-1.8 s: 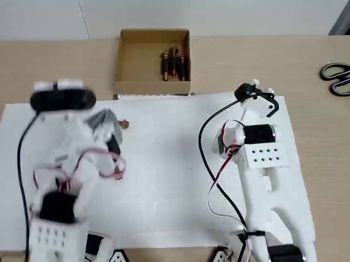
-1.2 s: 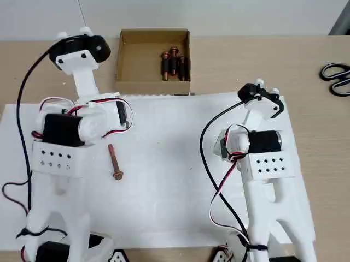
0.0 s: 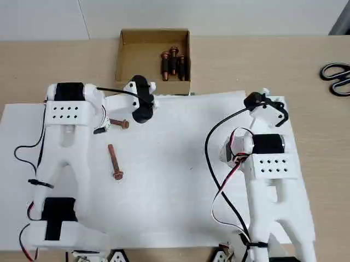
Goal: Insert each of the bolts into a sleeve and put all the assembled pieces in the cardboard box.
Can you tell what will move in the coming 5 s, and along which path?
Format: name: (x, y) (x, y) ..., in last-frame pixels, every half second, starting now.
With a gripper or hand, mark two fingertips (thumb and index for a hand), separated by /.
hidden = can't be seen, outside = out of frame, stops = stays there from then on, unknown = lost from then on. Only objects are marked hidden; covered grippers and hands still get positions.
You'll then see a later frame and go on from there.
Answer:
copper bolt: (112, 122) (112, 122) (112, 122) (113, 120) (112, 123) (111, 124) (108, 129) (107, 130) (107, 130) (108, 130) (109, 127)
left gripper: (103, 117)/(104, 134) (109, 115)/(108, 133) (114, 115)/(112, 131) (116, 114)/(114, 127) (115, 113)/(113, 123) (111, 115)/(110, 126) (110, 119)/(108, 131) (109, 122)/(107, 135) (109, 123)/(107, 135) (109, 124)/(107, 135) (109, 122)/(107, 131)

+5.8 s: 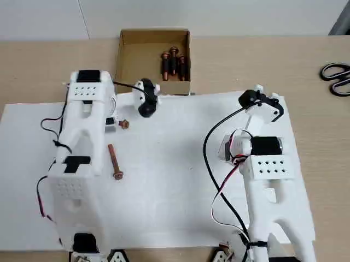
copper bolt: (112, 122) (114, 117) (114, 116) (114, 116) (114, 108) hidden (99, 57) (104, 83) (109, 113) (113, 130) (119, 143)
black sleeve: hidden hidden hidden hidden hidden hidden (229, 140) (232, 146) (231, 157) (208, 168) (184, 177)
left gripper: (109, 118)/(108, 126) (110, 112)/(108, 120) (115, 112)/(114, 120) (118, 113)/(117, 120) (118, 104)/(119, 111) (117, 80)/(121, 85) (102, 53)/(110, 55) (100, 71)/(108, 71) (99, 100)/(110, 98) (101, 120)/(112, 116) (106, 135)/(117, 131)
right gripper: (226, 152)/(236, 157) (226, 152)/(236, 157) (226, 152)/(236, 157) (226, 152)/(236, 157) (226, 152)/(236, 157) (224, 150)/(235, 155) (222, 145)/(234, 149) (225, 148)/(238, 151) (224, 159)/(237, 159) (202, 172)/(214, 168) (180, 183)/(191, 175)

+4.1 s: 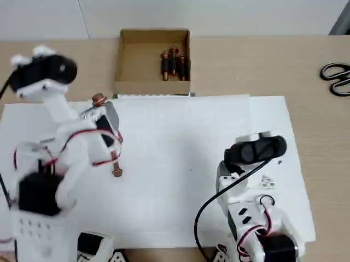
copper bolt: (109, 118) (114, 133) (121, 144) (134, 148) (146, 153) (152, 152) (155, 157) (158, 162) (161, 165) (163, 168) (164, 169)
black sleeve: (230, 159) (202, 170) (183, 176) (179, 175) (174, 174) (172, 175) (170, 174) stops
left gripper: (98, 105)/(109, 103) (102, 124)/(112, 120) (109, 136)/(120, 131) (122, 140)/(133, 135) (134, 143)/(146, 139) (140, 142)/(151, 138) (143, 147)/(154, 143) (146, 153)/(157, 150) (149, 156)/(160, 154) (152, 159)/(163, 158) (152, 161)/(164, 160)
right gripper: (224, 162)/(237, 160) (197, 175)/(208, 170) (179, 183)/(190, 175) (175, 182)/(186, 174) (171, 181)/(181, 173) (169, 181)/(179, 173) (167, 180)/(177, 172) (166, 179)/(176, 171) stops

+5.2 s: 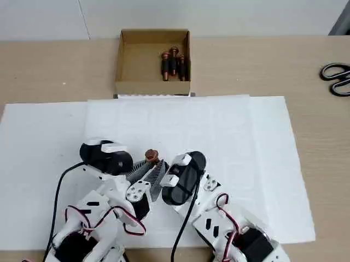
copper bolt: (164, 169) (163, 163) (182, 159) (186, 157) (190, 155) (199, 154) (210, 152) (210, 154) (210, 153) (201, 154) (199, 132)
black sleeve: (168, 173) (169, 168) (180, 157) (184, 155) (188, 153) (198, 152) (209, 151) (209, 152) (209, 151) (200, 152) (198, 132)
left gripper: (151, 162)/(163, 160) (149, 156)/(161, 156) (148, 160)/(169, 166) (132, 156)/(147, 159) (116, 151)/(124, 153) (112, 151)/(118, 152) stops
right gripper: (164, 178)/(174, 170) (165, 174)/(176, 164) (171, 158)/(184, 148) (176, 157)/(189, 147) (180, 156)/(194, 146) (190, 154)/(203, 146) (201, 153)/(214, 147) (201, 154)/(214, 148) (201, 153)/(214, 147) (192, 154)/(206, 147) (190, 133)/(204, 127)

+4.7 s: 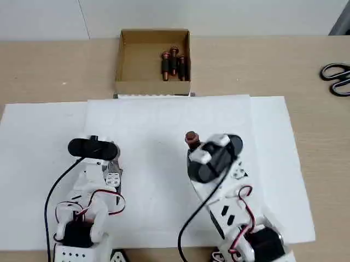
copper bolt: (200, 154) (197, 117) (195, 81) (188, 71) (179, 69) (172, 64) (169, 55) (165, 59) (165, 60) (168, 64) (172, 67)
black sleeve: (199, 152) (198, 118) (197, 85) (189, 75) (180, 70) (172, 64) (168, 53) (164, 58) (165, 59) (168, 63) (171, 67)
right gripper: (190, 153)/(205, 146) (190, 120)/(204, 114) (190, 87)/(203, 82) (183, 77)/(195, 72) (174, 72)/(186, 68) (167, 66)/(178, 62) (163, 57)/(174, 53) (159, 61)/(171, 56) (159, 61)/(172, 56) (162, 61)/(176, 55) (165, 60)/(181, 55)

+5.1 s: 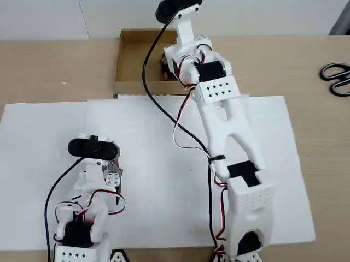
black sleeve: hidden hidden hidden hidden hidden hidden hidden hidden (282, 186) (258, 178) (257, 174)
right gripper: (165, 60)/(182, 55) (188, 75)/(208, 72) (202, 108)/(221, 105) (213, 145)/(231, 142) (221, 176)/(236, 174) (216, 184)/(226, 183) (215, 186)/(221, 186) stops
hand on the right: outside outside outside outside outside outside outside outside (275, 190)/(285, 179) (254, 191)/(264, 175) outside

